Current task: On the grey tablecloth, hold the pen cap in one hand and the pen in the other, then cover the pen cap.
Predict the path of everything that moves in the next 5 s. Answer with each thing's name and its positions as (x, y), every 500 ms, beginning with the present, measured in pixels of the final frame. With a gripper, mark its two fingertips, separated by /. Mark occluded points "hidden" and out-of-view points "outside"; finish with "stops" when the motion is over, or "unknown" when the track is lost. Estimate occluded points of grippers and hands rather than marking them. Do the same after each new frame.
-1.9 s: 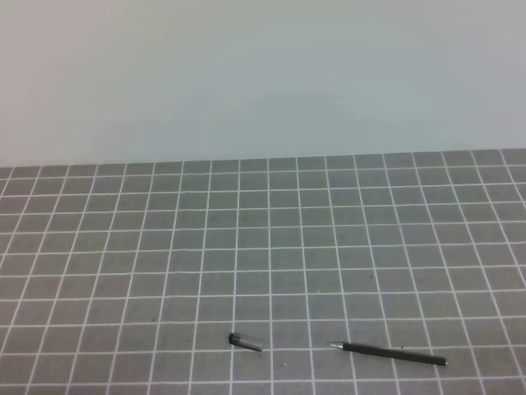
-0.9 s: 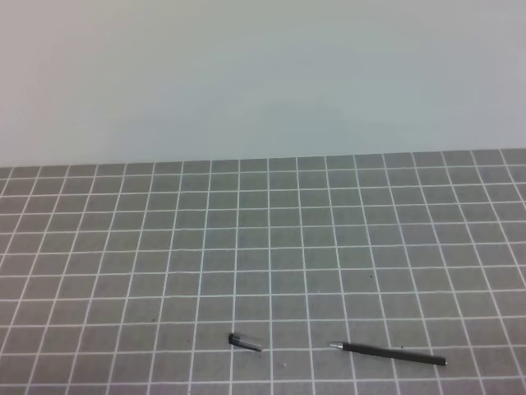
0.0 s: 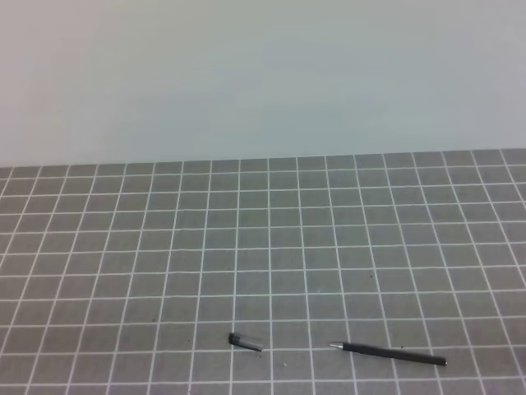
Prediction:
black pen: (389, 354) (389, 354) (389, 354) (389, 354) (389, 354) (389, 354) (389, 354) (389, 354) (388, 349) (381, 328) (366, 311)
right gripper: outside outside outside outside outside (473, 366)/(452, 337) (457, 374)/(442, 344) (443, 378)/(434, 351) (440, 364)/(436, 353) (431, 345)/(428, 334) (415, 331)/(413, 320)

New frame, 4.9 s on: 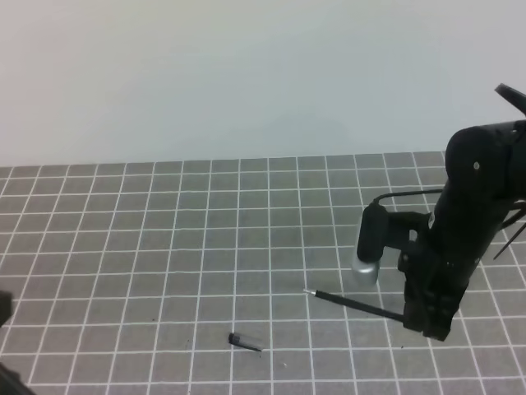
black pen: (366, 308) (365, 322) (367, 333) (379, 333) (398, 328) (405, 327) (406, 328) (405, 328) (403, 328) (400, 324) (394, 309)
left gripper: outside outside (178, 357)/(185, 320) (203, 365)/(210, 331) (218, 365)/(225, 331) (229, 366)/(236, 331) (232, 364)/(238, 331) (233, 358)/(238, 333) (236, 353)/(240, 337) (237, 350)/(240, 341) (223, 316)/(225, 308)
right gripper: (414, 328)/(413, 317) (416, 344)/(414, 332) (420, 356)/(418, 344) (433, 354)/(431, 343) (450, 352)/(448, 339) (457, 353)/(455, 340) (458, 354)/(456, 341) (457, 354)/(454, 341) (454, 355)/(452, 341) (451, 352)/(449, 339) (444, 343)/(442, 330)

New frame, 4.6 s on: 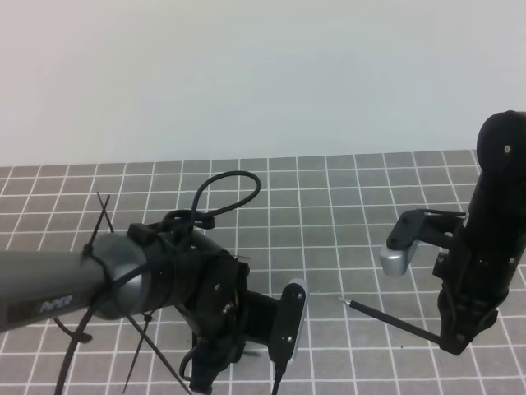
black pen: (399, 323) (393, 305) (386, 287) (378, 343) (334, 389) (307, 393) (307, 393) (309, 393) (299, 393) stops
clear pen cap with black clip: (244, 347) hidden hidden (189, 281) (188, 317) (220, 348) (215, 354) (206, 351) (206, 351) (207, 351) (221, 367)
left gripper: (238, 349)/(240, 342) (219, 308)/(221, 300) (201, 267)/(203, 259) (182, 271)/(183, 262) (178, 314)/(182, 303) (210, 343)/(214, 331) (206, 349)/(210, 337) (198, 346)/(202, 335) (198, 346)/(202, 334) (199, 346)/(203, 334) (213, 361)/(218, 348)
right gripper: (450, 351)/(449, 338) (443, 341)/(440, 328) (435, 332)/(432, 317) (433, 378)/(432, 374) (397, 393)/(398, 393) (369, 393)/(372, 393) (369, 393)/(372, 393) (371, 393)/(374, 393) (362, 393)/(365, 393) stops

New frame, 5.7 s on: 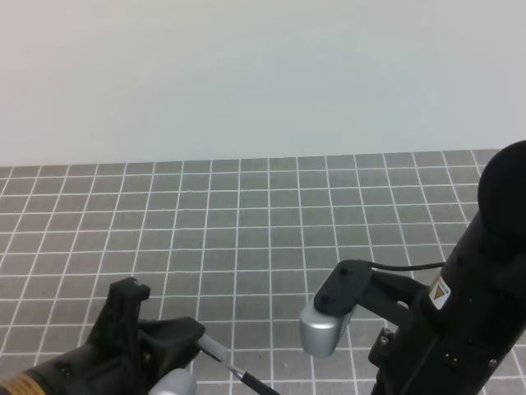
black pen: (302, 393) (302, 393) (302, 393) (300, 393) (296, 393) (292, 393) (292, 393) (296, 375) (315, 314) (334, 286) (341, 303)
clear pen cap with black clip: (209, 346) (217, 353) (225, 360) (226, 372) (228, 368) (233, 373) (244, 387) (256, 363) (280, 277) (315, 246) (335, 267)
left gripper: (199, 342)/(203, 328) (207, 347)/(212, 334) (216, 354)/(221, 340) (218, 367)/(224, 354) (219, 364)/(225, 351) (225, 369)/(230, 357) (237, 384)/(242, 373) (240, 381)/(244, 367) (239, 360)/(240, 339) (219, 313)/(216, 301) (181, 263)/(174, 255)
right gripper: (363, 393)/(367, 393) (364, 393)/(368, 393) (365, 393)/(369, 393) (364, 393)/(367, 393) (359, 393)/(362, 393) (353, 393)/(356, 393) (353, 393)/(357, 393) (353, 387)/(355, 383) (357, 361)/(354, 349) (355, 340)/(350, 327) (350, 351)/(345, 342)

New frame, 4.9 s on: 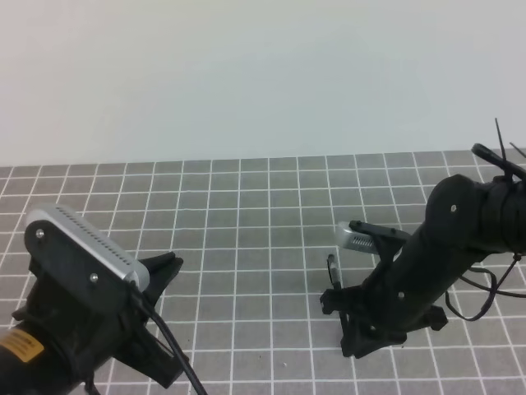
black pen: (339, 305) (349, 291) (348, 296) stops
clear pen cap with black clip: (334, 268) (345, 255) (343, 261) stops
left gripper: (181, 263)/(173, 255) (182, 264)/(175, 258) (185, 268)/(177, 262) (186, 268)/(178, 263) (148, 247)/(138, 238) (123, 273)/(114, 261) (129, 331)/(121, 317) (134, 363)/(127, 350) (139, 378)/(134, 367) (144, 393)/(141, 383) (126, 383)/(122, 374)
right gripper: (349, 353)/(344, 343) (356, 337)/(348, 332) (362, 337)/(351, 331) (370, 332)/(349, 327) (410, 273)/(397, 261) (455, 268)/(446, 253) outside outside outside outside outside

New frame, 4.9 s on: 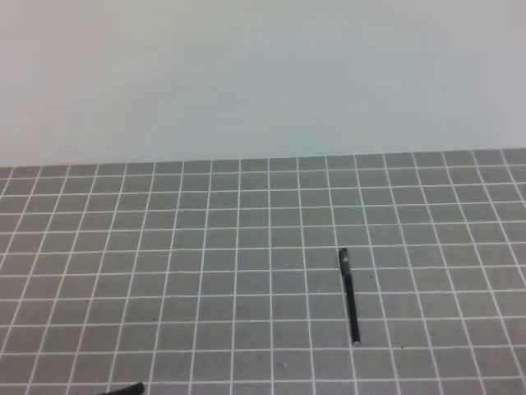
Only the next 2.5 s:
left gripper: (145, 393)/(142, 384) (71, 353)/(62, 342) outside outside outside outside

